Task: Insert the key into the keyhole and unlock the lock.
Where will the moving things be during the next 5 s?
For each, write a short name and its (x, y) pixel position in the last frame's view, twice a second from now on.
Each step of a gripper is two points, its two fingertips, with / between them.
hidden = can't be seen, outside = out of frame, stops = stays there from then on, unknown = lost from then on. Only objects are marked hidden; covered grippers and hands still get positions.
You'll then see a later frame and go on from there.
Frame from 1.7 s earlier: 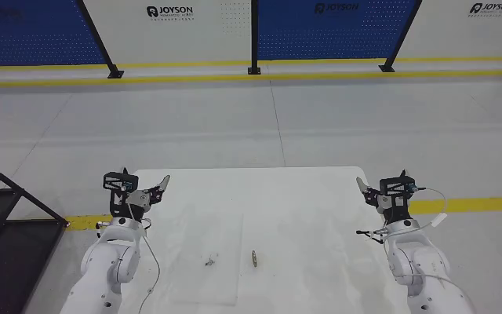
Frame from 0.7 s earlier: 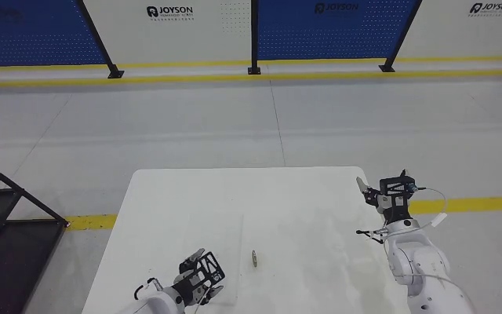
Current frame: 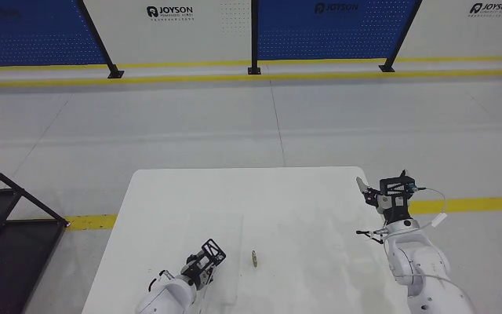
left gripper: (205, 254)/(218, 265) (207, 257)/(217, 265) (209, 259)/(215, 264) (209, 260)/(213, 262) (208, 257)/(211, 260) (205, 248)/(208, 250) (204, 228)/(207, 230) (196, 225)/(198, 226) stops
right gripper: (357, 177)/(405, 170) (357, 177)/(405, 170) (357, 177)/(405, 170) (357, 177)/(405, 170) (357, 177)/(405, 170) (357, 177)/(405, 170) (357, 177)/(405, 170) (327, 205)/(369, 188) (268, 272)/(299, 240) (246, 278)/(275, 247) (243, 267)/(264, 247)

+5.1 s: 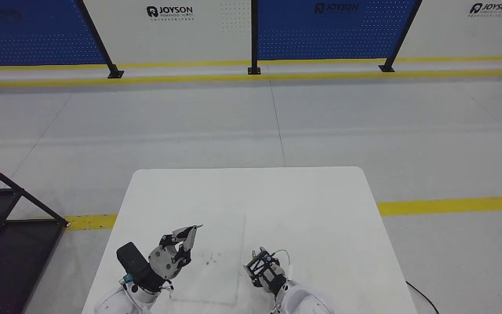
small silver key: (197, 227) (197, 227) (195, 221) (203, 225) (212, 216) (226, 218) (235, 223) (242, 226) (248, 225) stops
brass padlock: (254, 258) (256, 250) (271, 223) (273, 221) (274, 215) (275, 218) (275, 220) (275, 220) (273, 219) stops
left gripper: (194, 225)/(196, 227) (194, 225)/(196, 227) (191, 220)/(193, 221) (195, 224)/(198, 225) (204, 216)/(206, 216) (217, 219)/(219, 218) (225, 222)/(227, 222) (233, 224)/(235, 223) (238, 223)/(241, 222) stops
right gripper: (243, 265)/(261, 247) (250, 250)/(259, 242) (267, 220)/(272, 217) (269, 219)/(275, 215) (270, 213)/(276, 210) (272, 216)/(277, 214) (272, 218)/(276, 217) (271, 218)/(276, 217) (269, 217)/(274, 215) (267, 217)/(272, 215) (265, 217)/(270, 215)

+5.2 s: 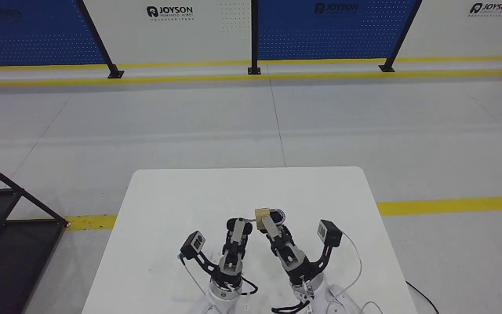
small silver key: (248, 221) (249, 220) (245, 218) (246, 224) (247, 230) (249, 235) (249, 235) (247, 236) (245, 239) (246, 242) (246, 243)
brass padlock: (268, 218) (268, 219) (267, 221) (269, 226) (271, 231) (271, 234) (268, 237) (268, 238) (269, 240) (267, 241) (265, 243)
left gripper: (239, 221)/(241, 219) (241, 220)/(242, 219) (238, 220)/(239, 218) (238, 224)/(240, 224) (238, 228)/(241, 229) (239, 232)/(243, 234) (240, 233)/(243, 234) (238, 234)/(242, 235) (236, 236)/(240, 238) (237, 239)/(241, 240) (237, 240)/(242, 242)
right gripper: (264, 217)/(270, 215) (263, 217)/(269, 216) (261, 220)/(268, 217) (263, 225)/(270, 222) (264, 231)/(271, 227) (264, 235)/(270, 230) (261, 238)/(268, 232) (261, 239)/(268, 234) (262, 241)/(268, 235) (261, 243)/(267, 237) (258, 244)/(264, 238)

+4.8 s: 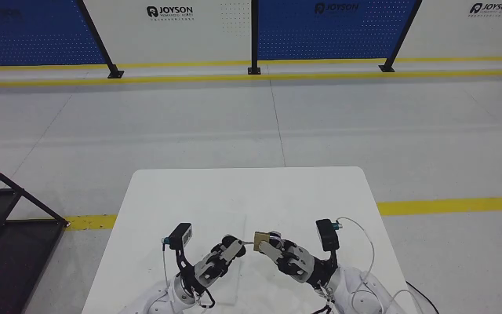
left gripper: (237, 239)/(242, 241) (238, 240)/(243, 242) (239, 239)/(244, 245) (238, 236)/(245, 246) (237, 239)/(244, 246) (239, 243)/(245, 247) (242, 246)/(246, 248) (243, 245)/(248, 248) (246, 245)/(249, 247) (249, 244)/(253, 246) (250, 244)/(253, 246)

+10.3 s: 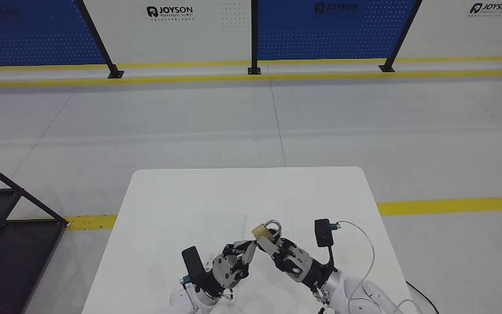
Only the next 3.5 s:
small silver key: (256, 240) (255, 239) (256, 239) (244, 250) (220, 287) (219, 280) (223, 280) (226, 281)
brass padlock: (265, 232) (265, 231) (267, 228) (251, 238) (221, 274) (223, 268) (225, 269) (227, 269)
left gripper: (254, 240)/(256, 243) (253, 239)/(256, 242) (253, 239)/(256, 241) (206, 222)/(227, 252) (152, 219)/(181, 247) (163, 218)/(191, 246) stops
right gripper: (258, 238)/(264, 232) (258, 238)/(264, 232) (260, 236)/(266, 231) (247, 246)/(252, 240) (217, 282)/(222, 275) (215, 279)/(227, 263) (233, 272)/(254, 248) (248, 266)/(275, 235)

